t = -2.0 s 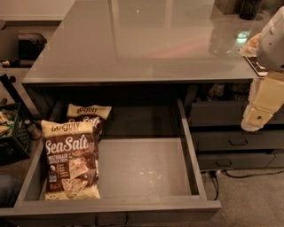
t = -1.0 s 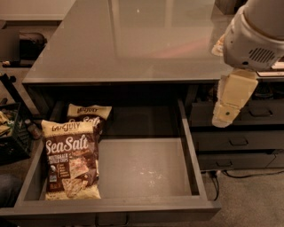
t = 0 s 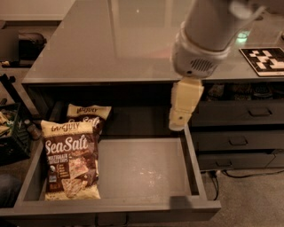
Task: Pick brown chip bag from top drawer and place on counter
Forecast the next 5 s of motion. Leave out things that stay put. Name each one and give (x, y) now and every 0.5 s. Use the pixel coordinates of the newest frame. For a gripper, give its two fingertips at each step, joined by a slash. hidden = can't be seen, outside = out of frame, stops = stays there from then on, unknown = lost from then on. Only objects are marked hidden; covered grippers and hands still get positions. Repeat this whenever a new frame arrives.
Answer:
robot gripper: (176, 128)/(173, 60) (154, 131)/(152, 66) (141, 133)/(140, 70) (122, 137)/(121, 76) (113, 139)/(113, 81) (107, 140)/(107, 85) (95, 143)/(95, 91) (82, 151)/(84, 101) (74, 157)/(76, 109) (72, 159)/(74, 113) (72, 160)/(74, 117)

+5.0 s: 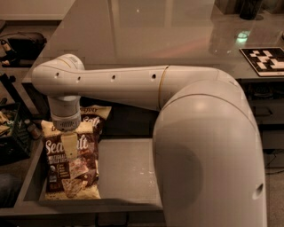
brown chip bag: (71, 160) (71, 162) (72, 163) (73, 164) (77, 164) (85, 161) (96, 155) (95, 153) (106, 134) (118, 114) (124, 100)
robot gripper: (72, 160)/(74, 117) (71, 153)/(72, 135) (72, 150)/(72, 142) (72, 148)/(73, 143) (75, 150)/(76, 146) (82, 149)/(82, 145) (91, 144)/(91, 139) (90, 141)/(91, 137) (102, 122)/(102, 117) (115, 100)/(115, 96) (122, 85)/(123, 80)

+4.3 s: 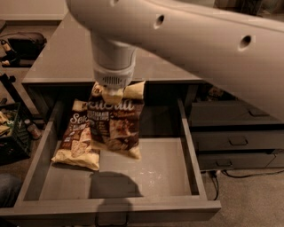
brown chip bag: (116, 119) (122, 104) (128, 90) (133, 75) (138, 62) (142, 49) (147, 39) (148, 37) (148, 37) (147, 42) (146, 46)
robot gripper: (112, 105)/(113, 101) (120, 90)/(120, 86) (128, 75)/(128, 70) (134, 60)/(135, 55) (140, 45)/(140, 40) (145, 29)/(146, 25) (151, 19)/(151, 15) (152, 17)/(152, 13) (152, 20)/(152, 16) (152, 25)/(153, 20) (153, 30)/(154, 26)

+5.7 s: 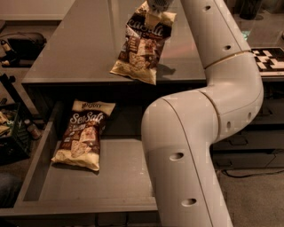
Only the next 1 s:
robot gripper: (150, 29)/(151, 24) (149, 32)/(150, 21) (146, 43)/(148, 11)

